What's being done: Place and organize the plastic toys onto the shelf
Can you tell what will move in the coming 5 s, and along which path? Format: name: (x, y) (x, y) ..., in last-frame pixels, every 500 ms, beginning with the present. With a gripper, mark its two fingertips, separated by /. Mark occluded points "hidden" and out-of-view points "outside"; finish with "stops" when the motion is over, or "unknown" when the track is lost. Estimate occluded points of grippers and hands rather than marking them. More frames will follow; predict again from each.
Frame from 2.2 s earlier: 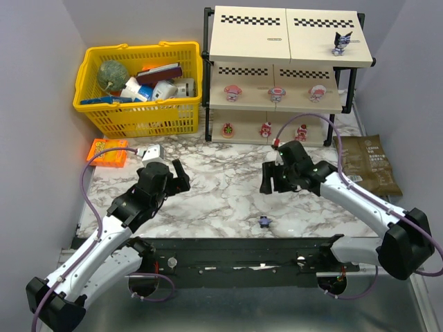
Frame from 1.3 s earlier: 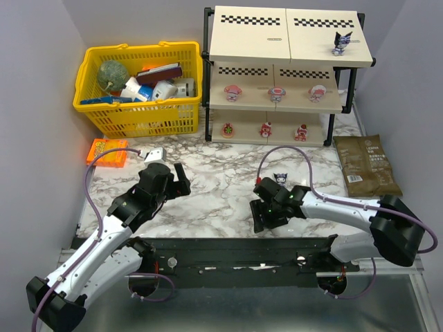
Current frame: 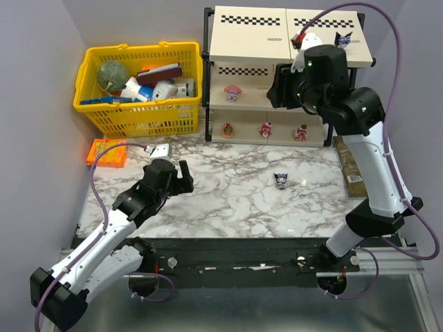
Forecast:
small purple figurine: hidden hidden hidden (266, 133) (256, 135) (256, 134) (256, 132) (258, 114) (248, 91) (242, 84) (241, 80)
robot's left gripper: (169, 181)/(192, 179) (174, 173)/(197, 172) (210, 110)/(232, 109) (243, 122)/(256, 119) (250, 121)/(259, 119) (252, 127)/(256, 127) (252, 126)/(254, 126) (252, 106)/(253, 105) (237, 82)/(236, 79) (234, 78)/(233, 76) (233, 76)/(232, 74)
robot's right gripper: (270, 93)/(285, 91) (283, 79)/(298, 76) (267, 135)/(274, 124) (260, 148)/(262, 134) (252, 148)/(253, 134) (251, 147)/(254, 134) (250, 145)/(253, 132) (257, 123)/(270, 95) (251, 97)/(260, 74) (240, 96)/(245, 75) (235, 83)/(238, 72)

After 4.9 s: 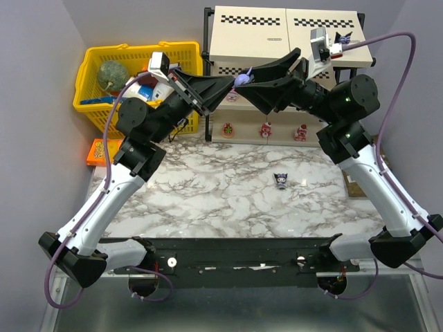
small purple figurine: (242, 82) (240, 77) (245, 68) (263, 49) (287, 44) (292, 43) (293, 42) (293, 44) stops
robot's left gripper: (234, 78)/(233, 76) (234, 75)/(232, 71) (228, 83)/(228, 69) (182, 94)/(194, 85) (197, 110)/(214, 102) (199, 112)/(217, 104) (200, 112)/(217, 104) (199, 113)/(216, 106) (198, 113)/(216, 105) (198, 114)/(218, 109) (210, 142)/(230, 140)
robot's right gripper: (236, 86)/(240, 72) (234, 82)/(237, 70) (236, 73)/(241, 64) (255, 50)/(266, 47) (280, 44)/(292, 43) (289, 43)/(301, 43) (288, 42)/(300, 43) (286, 47)/(301, 47) (284, 50)/(309, 49) (301, 54)/(330, 52) (292, 162)/(303, 167)

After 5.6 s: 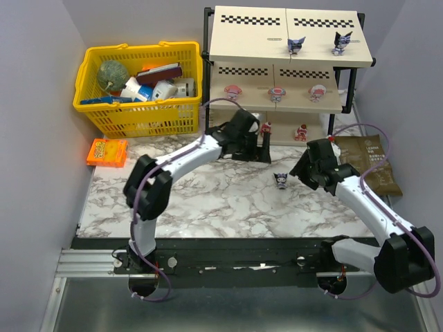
black-eared purple figurine: (280, 181) (280, 181) (280, 181) (280, 181) hidden (278, 132) (279, 127) (281, 125) (280, 127) (276, 116) (272, 105)
robot's left gripper: (250, 160)/(270, 162) (270, 171)/(289, 177) (270, 175)/(288, 182) (273, 177)/(285, 181) (272, 178)/(280, 181) (271, 141)/(280, 145) (279, 125)/(287, 131) (280, 126)/(287, 131) (280, 132)/(287, 139) (280, 130)/(287, 136) (273, 115)/(281, 122)
robot's right gripper: (292, 172)/(304, 181) (311, 182)/(325, 195) (315, 187)/(330, 199) (315, 187)/(331, 200) (314, 187)/(330, 198) (300, 162)/(316, 170) (284, 134)/(290, 134) (284, 129)/(288, 129) (279, 119)/(283, 119) (278, 116)/(281, 116) (298, 85)/(313, 91)

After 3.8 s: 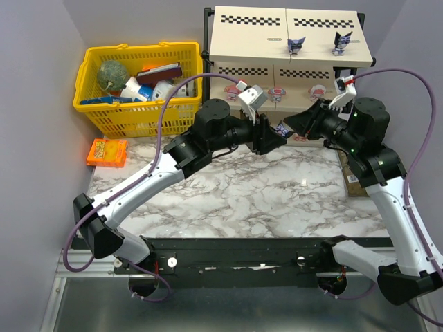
black-eared purple figurine: (282, 131) (278, 120) (274, 110) (254, 65) (230, 27) (231, 33) (230, 37) stops
robot's left gripper: (280, 133)/(286, 139) (280, 132)/(287, 138) (279, 125)/(286, 132) (253, 59)/(265, 62) (224, 27)/(235, 28) (226, 37)/(237, 38) (224, 37)/(236, 38) (222, 36)/(234, 37) (222, 40)/(234, 41) (222, 40)/(234, 41) (220, 44)/(235, 46)
robot's right gripper: (285, 119)/(288, 119) (277, 118)/(280, 118) (291, 91)/(302, 94) (293, 104)/(309, 109) (290, 123)/(306, 126) (288, 133)/(303, 136) (287, 136)/(302, 139) (287, 140)/(302, 144) (288, 142)/(303, 145) stops

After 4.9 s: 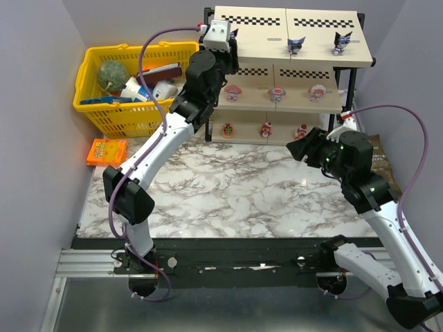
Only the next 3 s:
robot's left gripper: (220, 44)/(235, 46) (220, 44)/(236, 46) (214, 44)/(241, 47) (202, 60)/(231, 65) (163, 114)/(192, 117) (147, 152)/(174, 152) (146, 157)/(173, 157)
robot's right gripper: (289, 144)/(303, 148) (289, 144)/(303, 148) (289, 144)/(303, 148) (287, 146)/(306, 151) (299, 141)/(321, 149) (322, 128)/(347, 138) (328, 136)/(353, 146)

